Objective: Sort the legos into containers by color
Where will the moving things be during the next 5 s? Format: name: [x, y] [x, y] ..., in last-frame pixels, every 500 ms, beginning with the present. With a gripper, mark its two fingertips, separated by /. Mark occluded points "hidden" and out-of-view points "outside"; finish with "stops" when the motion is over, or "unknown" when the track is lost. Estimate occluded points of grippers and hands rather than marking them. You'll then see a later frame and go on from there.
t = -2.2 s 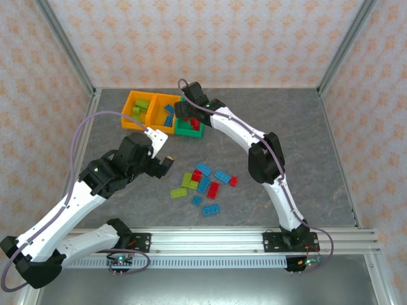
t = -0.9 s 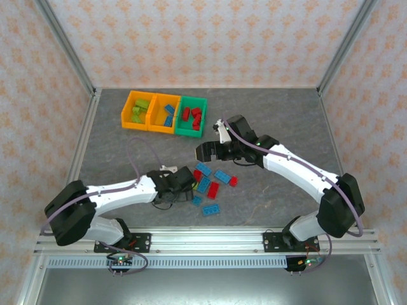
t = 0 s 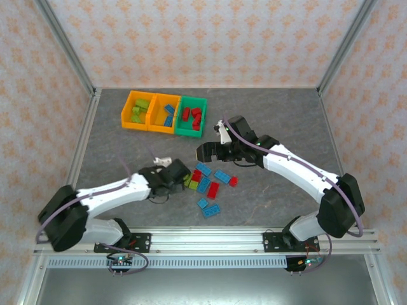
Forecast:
small red brick: [233, 181] [233, 181] [233, 181] [233, 181] [233, 181] hidden hidden hidden [188, 123] stops
robot's left gripper: [165, 185]/[178, 183] [132, 125]/[143, 118] [130, 111]/[145, 101] [154, 130]/[176, 134] [160, 153]/[179, 166] [157, 156]/[177, 168] [150, 154]/[171, 166] [144, 153]/[167, 165] [152, 157]/[175, 163] [186, 171]/[206, 178] [196, 163]/[212, 173]
robot's right gripper: [199, 155]/[218, 154] [199, 154]/[218, 154] [204, 153]/[223, 153] [227, 169]/[245, 171] [230, 179]/[241, 183] [233, 180]/[239, 182] [212, 135]/[219, 136] [184, 112]/[196, 112] [200, 125]/[216, 125] [223, 151]/[242, 152] [228, 149]/[247, 151]

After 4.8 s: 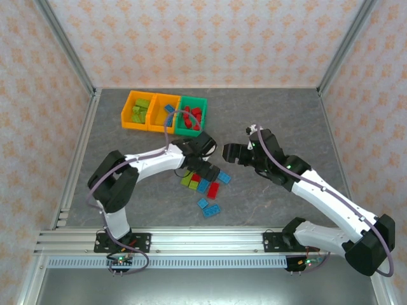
long blue brick: [223, 177] [224, 177] [224, 177] [224, 177] [224, 177] [224, 178] hidden hidden hidden [169, 110] [169, 110]
robot's left gripper: [194, 164]/[213, 175] [196, 166]/[208, 174] [179, 137]/[192, 141] [157, 109]/[174, 109] [159, 111]/[182, 115] [157, 146]/[179, 162] [140, 146]/[164, 161] [127, 143]/[154, 154] [125, 141]/[152, 152] [124, 141]/[151, 150] [168, 159]/[187, 162]
robot's right gripper: [226, 149]/[246, 150] [228, 149]/[247, 151] [225, 152]/[245, 153] [226, 152]/[245, 154] [227, 163]/[247, 168] [216, 174]/[233, 179] [219, 162]/[231, 166] [173, 112]/[185, 109] [159, 113]/[173, 104] [175, 114]/[192, 105] [212, 157]/[230, 150]

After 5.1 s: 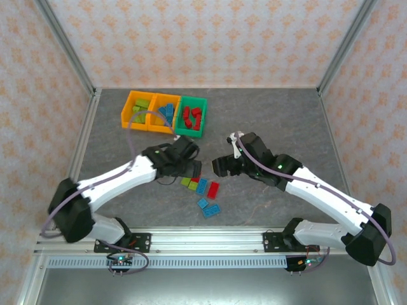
square red brick: [196, 176] [196, 176] [196, 175] [195, 155] [195, 111] [196, 108] [196, 108] [196, 108] [196, 108] hidden [196, 108]
long red brick: [213, 190] [213, 190] [213, 190] [213, 190] [213, 190] [213, 190] hidden hidden hidden [189, 118] [191, 119]
long green brick: [187, 178] [187, 178] [183, 183] stops
robot's left gripper: [179, 165]/[196, 168] [192, 169]/[203, 172] [194, 172]/[202, 175] [192, 146]/[199, 147] [183, 103]/[193, 104] [182, 112]/[196, 116] [145, 143]/[166, 155] [141, 149]/[163, 162] [145, 152]/[168, 168] [144, 152]/[166, 168] [155, 160]/[178, 172]
robot's right gripper: [216, 163]/[234, 157] [219, 164]/[238, 159] [219, 164]/[238, 159] [218, 163]/[238, 159] [218, 159]/[238, 157] [217, 170]/[235, 174] [209, 192]/[224, 195] [217, 193]/[223, 194] [191, 120]/[197, 120] [184, 109]/[196, 108] [202, 116]/[216, 115]

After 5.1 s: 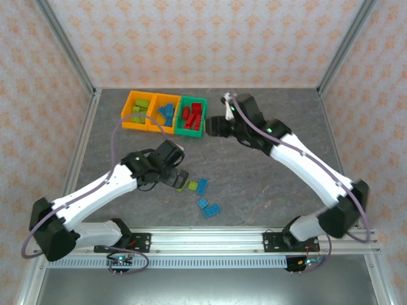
long green brick: [182, 185] hidden hidden hidden [140, 116] stops
robot's left gripper: [159, 165]/[181, 176] [173, 183]/[185, 189] [178, 184]/[184, 187] [152, 125]/[157, 125] [135, 112]/[144, 110] [154, 123]/[164, 123] [186, 182]/[196, 186] [185, 179]/[194, 182] [175, 171]/[185, 173] [174, 169]/[190, 170] [179, 175]/[185, 175]
robot's right gripper: [208, 124]/[223, 122] [219, 150]/[235, 149] [215, 154]/[231, 154] [208, 158]/[223, 158] [208, 157]/[223, 157] [208, 153]/[223, 154] [210, 153]/[225, 155] [211, 155]/[226, 156] stops

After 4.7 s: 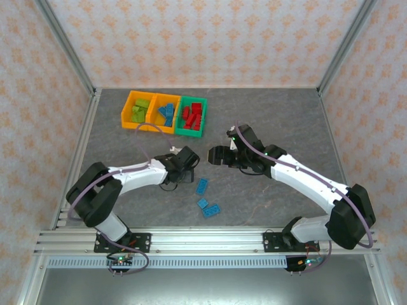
long blue brick: [202, 186] [202, 186] [202, 186] [202, 186] [202, 186] hidden hidden hidden hidden [160, 120] [160, 120]
robot's left gripper: [175, 174]/[188, 174] [179, 172]/[185, 172] [137, 109]/[142, 107] [131, 110]/[140, 106] [154, 124]/[166, 125] [154, 164]/[168, 171] [158, 166]/[174, 178] [141, 158]/[164, 166] [139, 157]/[162, 164] [134, 162]/[155, 160] [182, 186]/[200, 189]
robot's right gripper: [211, 157]/[227, 159] [208, 161]/[224, 162] [202, 159]/[217, 160] [204, 159]/[218, 160] [199, 173]/[218, 170] [194, 187]/[208, 186] [195, 173]/[200, 172] [169, 115]/[174, 115] [158, 107]/[166, 106] [168, 108]/[179, 105] [223, 140]/[241, 139]

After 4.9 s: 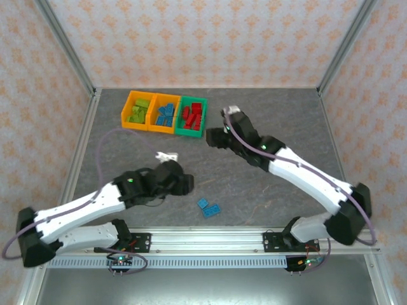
long blue brick: [211, 211] [211, 212] [211, 213] hidden hidden hidden hidden hidden [161, 109] stops
robot's left gripper: [171, 178]/[190, 179] [209, 203]/[223, 213] [214, 204]/[220, 214] [214, 204]/[219, 212] [211, 187]/[216, 192] [173, 124]/[179, 124] [155, 100]/[167, 99] [169, 125]/[182, 125] [187, 199]/[205, 197] [190, 199]/[208, 192] [196, 199]/[209, 195]
robot's right gripper: [210, 132]/[226, 130] [244, 149]/[265, 152] [245, 149]/[266, 152] [244, 149]/[265, 153] [243, 150]/[264, 154] [234, 149]/[253, 153] [230, 152]/[250, 155] [229, 151]/[248, 155] [229, 151]/[249, 154] [232, 150]/[252, 154] [233, 151]/[253, 155]

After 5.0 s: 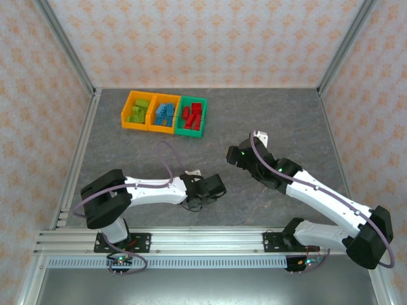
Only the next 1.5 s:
robot's left gripper: [196, 199]/[209, 195] [197, 195]/[203, 194] [165, 138]/[171, 136] [155, 108]/[165, 105]
robot's right gripper: [233, 151]/[253, 155] [228, 157]/[247, 159] [211, 166]/[227, 166] [217, 161]/[234, 163]

